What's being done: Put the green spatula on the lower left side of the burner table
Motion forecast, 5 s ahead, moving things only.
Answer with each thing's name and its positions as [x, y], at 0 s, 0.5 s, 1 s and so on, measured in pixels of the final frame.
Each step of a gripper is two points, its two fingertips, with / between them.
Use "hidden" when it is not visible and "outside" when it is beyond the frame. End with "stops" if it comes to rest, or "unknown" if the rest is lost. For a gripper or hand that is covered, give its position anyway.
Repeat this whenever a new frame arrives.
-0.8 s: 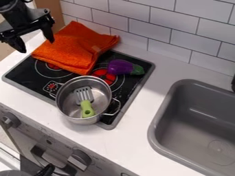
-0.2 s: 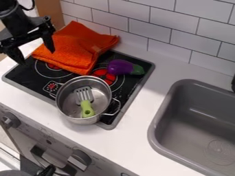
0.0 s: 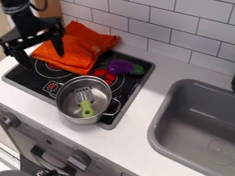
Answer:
green-handled spatula: [85, 102] [85, 102] [85, 102] [85, 102] [86, 102] [83, 96] [63, 73] [42, 51] [29, 57] [18, 70] [11, 79]
black robot gripper: [29, 68]/[61, 56] [55, 99]/[87, 85] [69, 110]/[100, 97] [76, 114]/[96, 104] [81, 114]/[95, 107] [78, 106]/[92, 99] [59, 85]/[72, 77] [39, 63]/[52, 55] [26, 69]/[39, 61] [16, 82]/[27, 73] [11, 86]/[23, 75]

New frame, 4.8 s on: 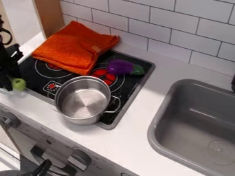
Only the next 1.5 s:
green-handled spatula: [11, 78] [11, 81] [11, 84] [11, 87]
black robot gripper: [10, 90]/[19, 80] [14, 80]/[29, 67] [19, 70]/[38, 54] [22, 62]/[45, 44]

